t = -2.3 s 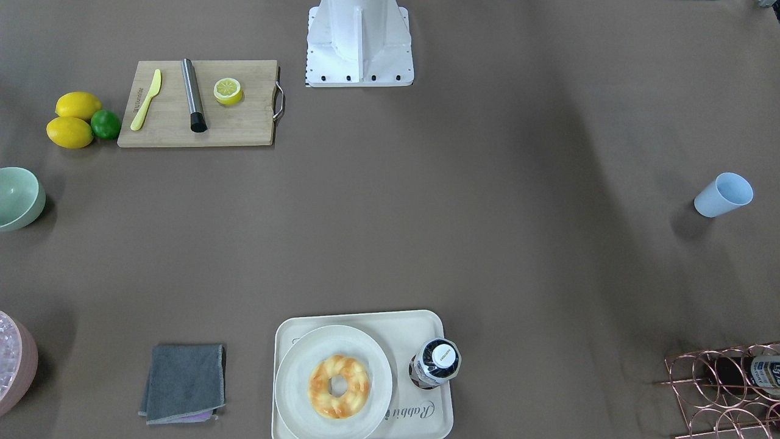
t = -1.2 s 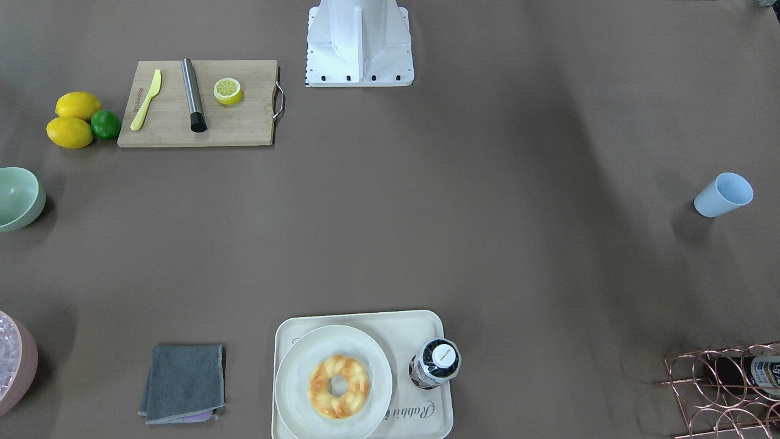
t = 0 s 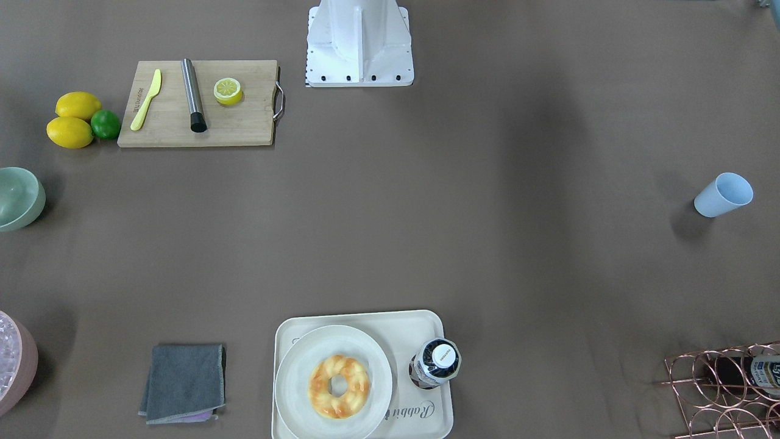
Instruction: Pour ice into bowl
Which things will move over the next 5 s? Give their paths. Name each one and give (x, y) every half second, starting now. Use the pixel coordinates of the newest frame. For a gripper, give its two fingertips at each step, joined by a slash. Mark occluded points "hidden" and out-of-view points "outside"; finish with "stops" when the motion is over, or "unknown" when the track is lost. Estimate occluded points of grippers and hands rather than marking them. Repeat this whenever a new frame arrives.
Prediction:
green bowl: (13, 199) (13, 199) (13, 199) (15, 200) (21, 205) (26, 209) (51, 215) (108, 222) (172, 225) (259, 211) (346, 196)
robot's left gripper: outside outside outside (772, 153)/(773, 192) (755, 159)/(758, 199) (741, 165)/(745, 204) (722, 170)/(725, 208) (716, 173)/(720, 211) (719, 173)/(725, 210) (724, 171)/(730, 207) (730, 174)/(734, 203)
robot's right gripper: outside outside outside outside outside outside (14, 225)/(11, 225) (77, 234)/(74, 234) (193, 234)/(190, 234) (301, 211)/(298, 211) (375, 185)/(373, 185)

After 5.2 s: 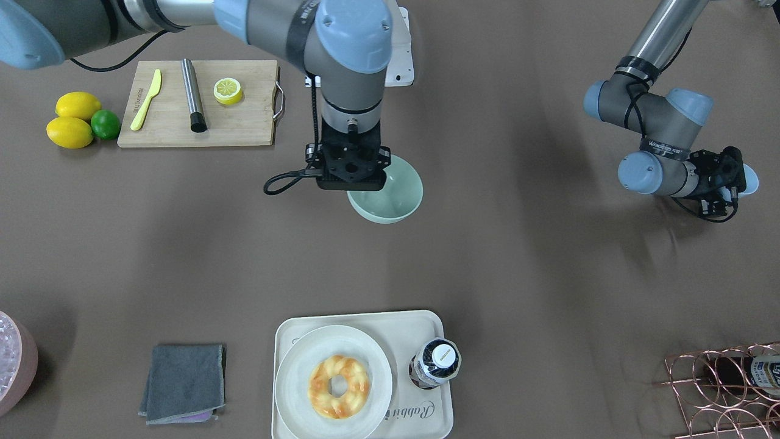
green bowl: (385, 190) (410, 189) (434, 188) stops
light blue cup: (729, 187) (731, 199) (733, 212) (693, 200) (646, 184) (597, 170) (543, 165) (489, 161) (454, 163) (438, 173) (423, 182)
robot's left gripper: (731, 176)/(736, 205) (738, 189)/(743, 218) (729, 200)/(734, 232) (695, 186)/(698, 221) (649, 173)/(650, 209) (571, 160)/(566, 194) (497, 142)/(488, 174) (467, 148)/(456, 178) (452, 173)/(443, 200) (429, 180)/(421, 206) (416, 187)/(411, 210)
robot's right gripper: (398, 184)/(396, 184) (415, 191)/(413, 192) (411, 195)/(407, 195) (419, 196)/(396, 199) (379, 215)/(344, 221) (230, 259)/(187, 270) (43, 277)/outside outside outside outside outside

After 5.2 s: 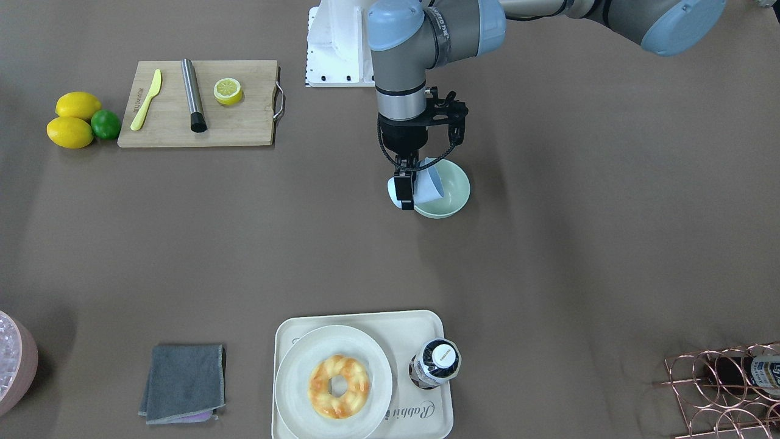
light blue cup: (416, 187) (420, 192) (424, 197) (427, 201) (428, 202) (427, 203) (426, 204) (426, 203) (424, 200) stops
robot's left gripper: (413, 188)/(409, 211) (409, 191)/(409, 214) (414, 201)/(419, 222) (417, 206)/(428, 226) (409, 206)/(423, 222) (409, 208)/(426, 223) (415, 212)/(435, 225) (410, 212)/(432, 223) (410, 210)/(432, 218) stops

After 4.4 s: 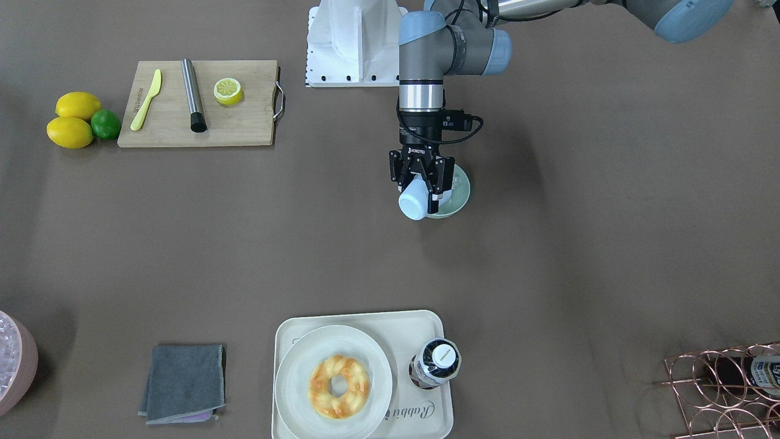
light blue cup: (420, 196) (420, 196) (420, 196) (441, 197) (477, 198) (517, 199) (576, 200) (633, 197) (689, 194) (724, 194) (731, 196)
robot's left gripper: (408, 210)/(432, 216) (408, 210)/(434, 216) (408, 211)/(434, 216) (415, 206)/(434, 214) (447, 202)/(463, 216) (501, 202)/(515, 221) (565, 201)/(577, 223) (637, 196)/(644, 223) (696, 183)/(699, 211) (727, 185)/(731, 214) (738, 189)/(742, 218)
robot's right gripper: outside outside outside outside outside outside outside outside (107, 252)/(49, 246) (251, 230)/(198, 224) (360, 193)/(312, 192)

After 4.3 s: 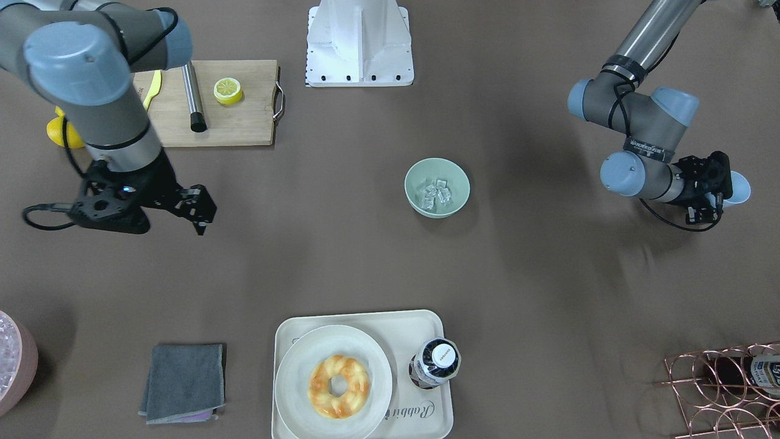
green bowl: (438, 188) (438, 188) (438, 188) (438, 188) (438, 188) (438, 188) (438, 188) (428, 192) (397, 207) (366, 222) (256, 222)
light blue cup: (721, 193) (728, 195) (734, 197) (737, 200) (732, 202) stops
ice cubes: (435, 195) (435, 195) (435, 195) (435, 195) (435, 195) (435, 195) (435, 195) (426, 200) (396, 214) (367, 229) (266, 228)
robot's left gripper: (716, 183)/(720, 212) (736, 188)/(740, 217) (738, 190)/(742, 219) (738, 186)/(741, 222) (739, 187)/(741, 226) (751, 188)/(751, 230) outside/(776, 228) outside outside outside outside
robot's right gripper: (189, 241)/(134, 235) (315, 209)/(265, 205) (397, 178)/(351, 179) (431, 178)/(388, 181) (433, 193)/(392, 196) (426, 201)/(393, 204) (414, 201)/(412, 201) (411, 209)/(409, 209) (384, 228)/(381, 228) (289, 245)/(286, 246) (132, 240)/(128, 241)

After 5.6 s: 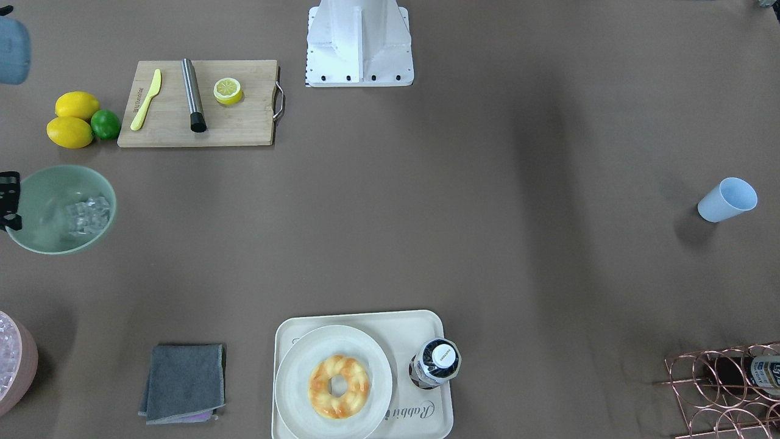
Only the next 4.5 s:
green bowl: (61, 210) hidden hidden hidden hidden (1, 250) stops

